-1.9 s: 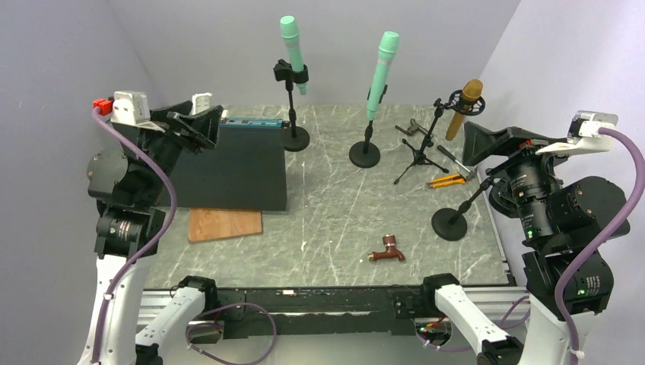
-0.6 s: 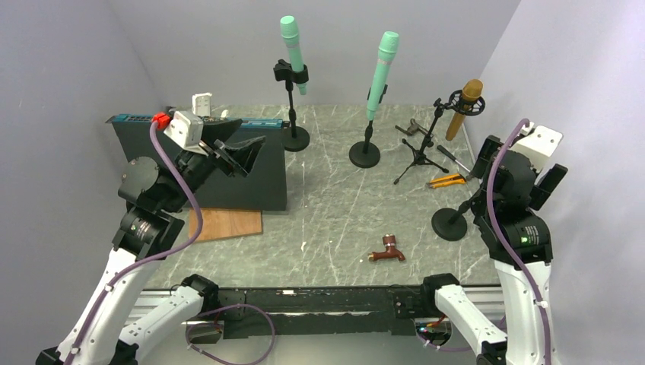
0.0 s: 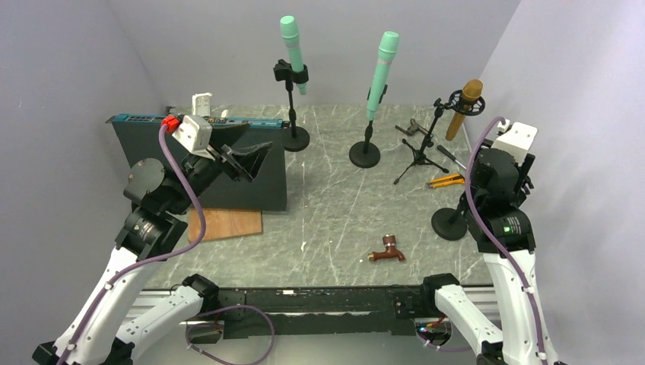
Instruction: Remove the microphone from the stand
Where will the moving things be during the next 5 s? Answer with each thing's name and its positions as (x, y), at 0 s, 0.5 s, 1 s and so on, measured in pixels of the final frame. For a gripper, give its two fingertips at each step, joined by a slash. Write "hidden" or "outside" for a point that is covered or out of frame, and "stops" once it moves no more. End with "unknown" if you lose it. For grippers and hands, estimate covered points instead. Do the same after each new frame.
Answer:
black microphone: hidden hidden hidden hidden hidden (477, 91) (360, 147) (299, 215) (293, 230) (292, 234) (292, 236)
robot's left gripper: (250, 124)/(272, 141) (251, 125)/(273, 141) (252, 125)/(274, 142) (253, 126)/(276, 143) (256, 128)/(278, 146) (258, 128)/(279, 145) (225, 125)/(248, 130) (199, 132)/(220, 131) (207, 131)/(231, 131) stops
robot's right gripper: (495, 161)/(517, 169) (505, 159)/(515, 162) (497, 160)/(537, 174) (510, 159)/(523, 163) (525, 147)/(540, 153) (530, 108)/(548, 113) (357, 135)/(364, 134) (295, 204)/(304, 205) (290, 220)/(299, 221) (288, 222)/(296, 224) (287, 224)/(302, 226)

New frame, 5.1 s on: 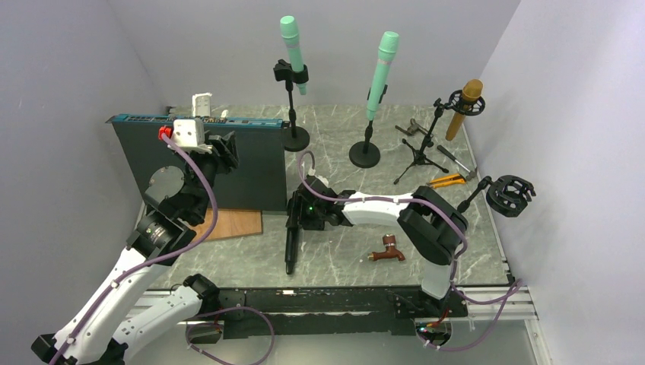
round-base stand with shock mount: (482, 208) (482, 208) (482, 208) (482, 208) (482, 208) (484, 210) (481, 209) (478, 209) (468, 210) (465, 209) (459, 205)
robot's right gripper: (287, 224)/(303, 227) (319, 193)/(347, 193) (412, 172)/(441, 180) (461, 163)/(482, 171) (475, 169)/(493, 176) (488, 178)/(499, 184) (469, 192)/(476, 196) (464, 190)/(473, 196) (451, 205)/(459, 211) (439, 200)/(462, 217) (449, 177)/(478, 193)

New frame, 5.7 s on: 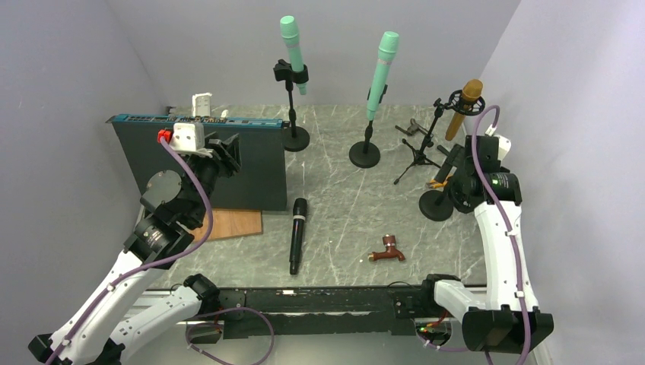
gold microphone: (464, 109) (464, 109) (464, 109) hidden hidden hidden (475, 93) (482, 60) (442, 104) (353, 205) (315, 239)
robot's left gripper: (218, 132)/(238, 134) (221, 132)/(241, 134) (222, 133)/(243, 135) (224, 133)/(246, 135) (225, 134)/(247, 137) (226, 134)/(248, 136) (226, 134)/(248, 137) (227, 134)/(248, 137) (228, 134)/(249, 137) (239, 136)/(259, 139) (263, 116)/(283, 121)
robot's right gripper: (446, 179)/(476, 194) (457, 134)/(486, 152) (466, 99)/(491, 117) (447, 85)/(474, 101) (454, 93)/(477, 107) (466, 91)/(479, 99) (470, 78)/(483, 84) (485, 32)/(501, 41) (477, 66)/(496, 75) (364, 186)/(377, 187) (319, 215)/(330, 216)

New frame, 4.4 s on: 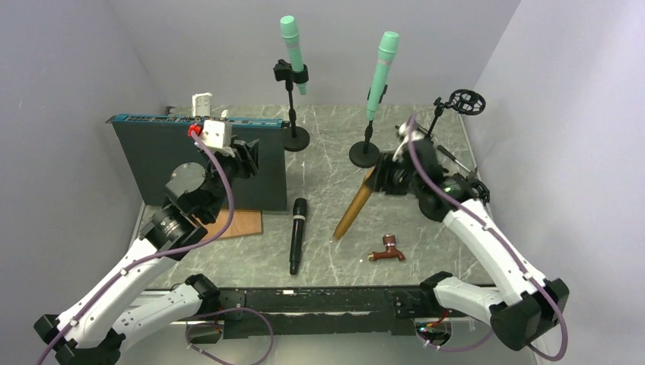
gold microphone: (357, 202) (319, 235) (310, 242) stops
tripod stand with shock mount: (437, 135) (437, 135) (437, 135) (437, 135) (437, 135) (437, 135) (436, 134) (433, 139) (428, 148) (403, 163) (378, 178)
orange-handled pliers: hidden (446, 181) (446, 181) (446, 181) (446, 181) hidden (446, 181) hidden hidden hidden (435, 194)
robot's left gripper: (239, 136)/(259, 139) (263, 116)/(282, 121) (270, 135)/(288, 146) (268, 136)/(286, 148) (269, 137)/(288, 150) (269, 136)/(289, 150) (267, 136)/(288, 150) (267, 136)/(287, 149) (269, 137)/(288, 150) (272, 139)/(291, 153) (279, 142)/(297, 155)
robot's right gripper: (366, 183)/(378, 184) (319, 215)/(330, 216) (312, 219)/(322, 220) (309, 211)/(320, 214) (320, 187)/(344, 188) (404, 136)/(430, 146) (421, 121)/(444, 127) (422, 123)/(429, 124) (417, 137)/(420, 138) (384, 159)/(386, 159) (367, 170)/(370, 170)

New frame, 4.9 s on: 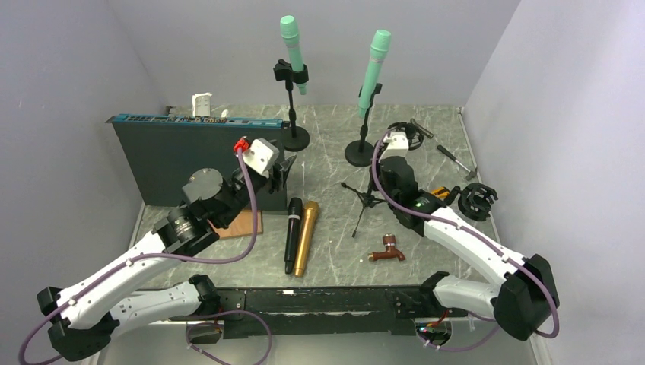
tripod stand with shock mount: (380, 177) (368, 183) (366, 185) (366, 185) (366, 185) (366, 185) (366, 184) (363, 182) stops
robot's left gripper: (278, 141)/(295, 154) (293, 148)/(311, 162) (314, 162)/(333, 176) (332, 169)/(347, 180) (344, 171)/(355, 182) (349, 169)/(359, 181) (351, 169)/(360, 181) (351, 168)/(360, 178) (349, 168)/(358, 177) (343, 157)/(355, 168) (343, 139)/(357, 149)
robot's right gripper: (370, 169)/(373, 169) (347, 176)/(358, 176) (339, 197)/(367, 197) (354, 205)/(372, 208) (353, 196)/(359, 198) (352, 198)/(355, 199) (352, 198)/(355, 199) (350, 196)/(352, 196) (351, 199)/(351, 199) (353, 192)/(361, 192) (356, 193)/(362, 197)

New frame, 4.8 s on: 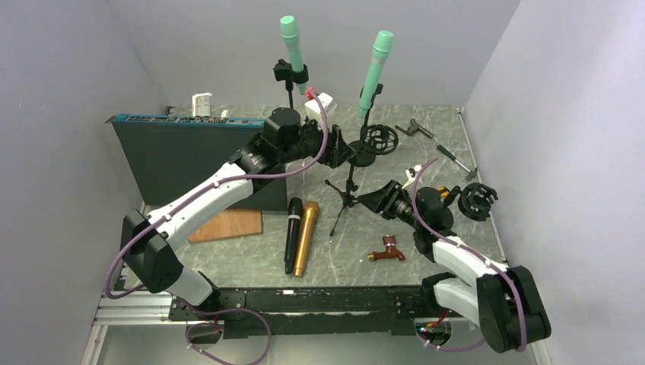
robot's left gripper: (340, 142)/(355, 152) (349, 142)/(359, 150) (352, 144)/(359, 150) (352, 144)/(358, 149) (350, 142)/(355, 146) (353, 145)/(358, 149) (354, 146)/(359, 150) (355, 148)/(360, 152) (357, 149)/(361, 153) (356, 148)/(360, 152) (351, 145)/(355, 149)
robot's right gripper: (358, 197)/(365, 200) (354, 189)/(358, 192) (350, 187)/(354, 189) (349, 188)/(352, 189) (346, 188)/(350, 187) (348, 191)/(352, 188) (342, 189)/(364, 182) (346, 191)/(361, 193) (349, 195)/(354, 196) stops

